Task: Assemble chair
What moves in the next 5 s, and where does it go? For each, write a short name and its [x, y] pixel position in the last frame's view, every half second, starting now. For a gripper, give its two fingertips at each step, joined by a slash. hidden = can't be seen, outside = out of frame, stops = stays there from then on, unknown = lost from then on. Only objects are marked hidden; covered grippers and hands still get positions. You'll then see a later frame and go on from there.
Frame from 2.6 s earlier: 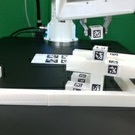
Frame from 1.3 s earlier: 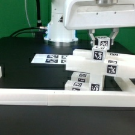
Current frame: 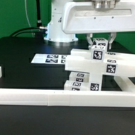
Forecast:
gripper: [95, 49]/[105, 49] [95, 49]/[105, 49] [95, 49]/[105, 49] [96, 49]/[105, 50] [98, 48]/[105, 50] [94, 47]/[111, 50] [90, 48]/[114, 49] [89, 49]/[114, 49] [94, 50]/[107, 49] [95, 49]/[105, 50] [95, 49]/[105, 50]

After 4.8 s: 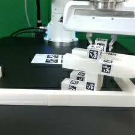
white cube chair nut: [101, 45] [101, 46] [103, 46] [105, 46] [105, 46] [105, 46] [104, 46] [104, 46] [105, 46] [106, 47] [108, 47]
gripper: [95, 49]/[106, 50] [97, 49]/[105, 50] [99, 49]/[106, 50] [99, 49]/[108, 51] [95, 47]/[116, 50] [92, 49]/[117, 50] [95, 50]/[115, 49] [99, 50]/[109, 50] [99, 50]/[109, 50] [101, 50]/[111, 51] [104, 50]/[112, 51]

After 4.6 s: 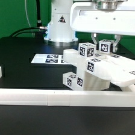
white cube chair nut: [107, 47] [108, 47] [110, 47] [110, 47] [110, 47] [110, 47] [111, 47] [112, 47] [114, 48] stops
white chair assembly: [98, 67] [99, 67] [100, 67] [100, 67] [100, 67] [100, 67] [101, 67] stops
gripper: [101, 50]/[111, 51] [104, 50]/[112, 51] [100, 49]/[118, 52] [97, 49]/[121, 51] [98, 50]/[123, 50] [101, 49]/[123, 48] [106, 50]/[115, 49] [106, 49]/[116, 49] [109, 50]/[119, 50] [110, 49]/[119, 50] [111, 49]/[119, 50]

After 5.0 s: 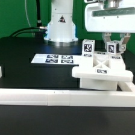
white cube chair nut: [115, 48] [116, 48] [117, 48] [118, 49] [118, 49] [118, 49] [118, 49] [118, 48] [118, 48] [120, 48] [121, 48]
white chair assembly: [101, 67] [103, 67] [105, 68] [105, 68] [105, 68] [105, 68] [105, 68] [106, 68] [107, 68] [108, 68] [109, 68]
gripper: [111, 49]/[119, 50] [113, 49]/[119, 50] [116, 49]/[119, 51] [115, 49]/[122, 51] [110, 49]/[127, 51] [106, 48]/[130, 49] [111, 48]/[126, 49] [113, 48]/[124, 49] [114, 47]/[124, 49] [119, 47]/[126, 49] [122, 47]/[124, 50]

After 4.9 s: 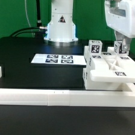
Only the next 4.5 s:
gripper: [121, 47]/[125, 50] [122, 47]/[124, 50] [117, 46]/[129, 51] [111, 47]/[133, 50] [109, 48]/[134, 50] [113, 49]/[128, 50] [116, 48]/[127, 50] [116, 48]/[125, 50] [117, 48]/[121, 50] [120, 47]/[122, 50]

